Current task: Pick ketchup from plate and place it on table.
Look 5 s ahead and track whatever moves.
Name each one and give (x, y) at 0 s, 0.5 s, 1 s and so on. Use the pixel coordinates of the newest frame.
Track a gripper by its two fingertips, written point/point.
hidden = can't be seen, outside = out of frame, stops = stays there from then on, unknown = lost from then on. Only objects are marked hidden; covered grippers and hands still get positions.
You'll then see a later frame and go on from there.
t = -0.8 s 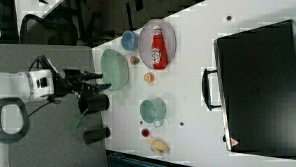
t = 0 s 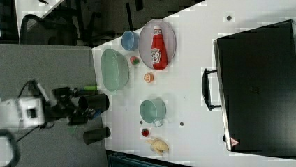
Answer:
red ketchup bottle: (159, 49) (159, 49) (159, 49) (158, 48) (158, 47) (158, 45) (154, 45) (147, 44) (142, 56) (139, 74) (151, 91)
black robot gripper: (81, 92)/(100, 112) (112, 84)/(124, 96) (143, 76)/(148, 81) (157, 68)/(159, 70) (160, 60)/(163, 62) (164, 52)/(166, 55) (161, 49)/(164, 52) (154, 50)/(157, 52) (150, 63)/(153, 65) (147, 83)/(150, 84) (158, 101)/(162, 102)

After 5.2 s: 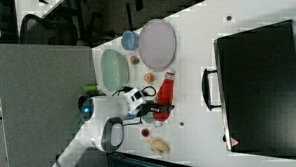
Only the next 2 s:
red ketchup bottle: (165, 97) (176, 98) (185, 98) stops
black robot gripper: (171, 107)/(174, 107) (177, 106)/(180, 106) (168, 103)/(175, 107) (116, 98)/(135, 110) (89, 95)/(115, 112)

